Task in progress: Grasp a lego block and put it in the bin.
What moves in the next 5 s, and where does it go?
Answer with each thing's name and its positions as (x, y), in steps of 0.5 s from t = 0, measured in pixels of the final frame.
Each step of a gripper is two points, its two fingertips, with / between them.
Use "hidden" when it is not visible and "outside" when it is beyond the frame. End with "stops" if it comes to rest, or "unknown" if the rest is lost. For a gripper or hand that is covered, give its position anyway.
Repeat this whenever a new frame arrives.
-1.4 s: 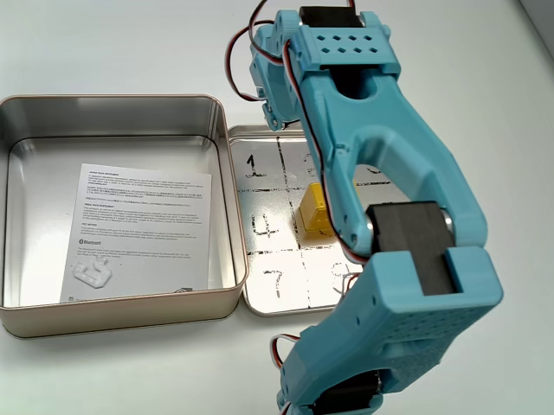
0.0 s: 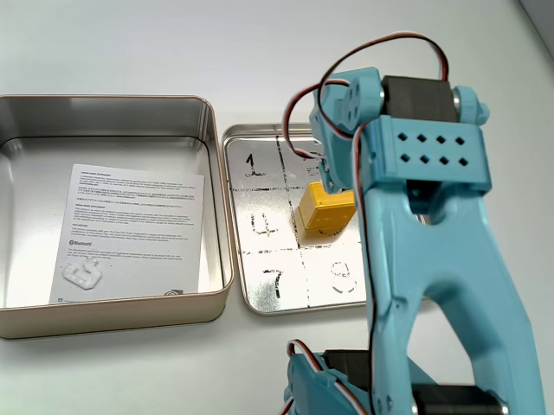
yellow lego block: (328, 207) (328, 207) (328, 207) (328, 207) (327, 200) (330, 183) (305, 112) (205, 58) (111, 142) (101, 185) (107, 201)
blue robot gripper: (339, 192)/(341, 180) (342, 217)/(345, 177) (340, 223)/(342, 178) (337, 230)/(338, 182) (335, 224)/(336, 183) (339, 206)/(340, 169) (324, 140)/(318, 101) (237, 86)/(221, 46) (140, 162)/(119, 126) (125, 202)/(105, 167) (145, 197)/(126, 158)

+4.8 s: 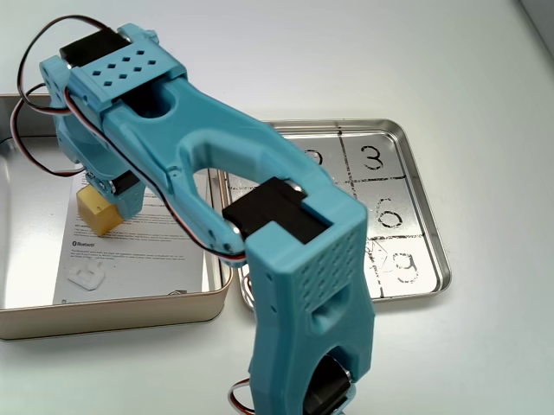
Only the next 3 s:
blue robot gripper: (127, 219)/(108, 184) (172, 164)/(152, 118) (229, 103)/(213, 54) (311, 32)/(313, 13) (303, 42)/(307, 31) stops

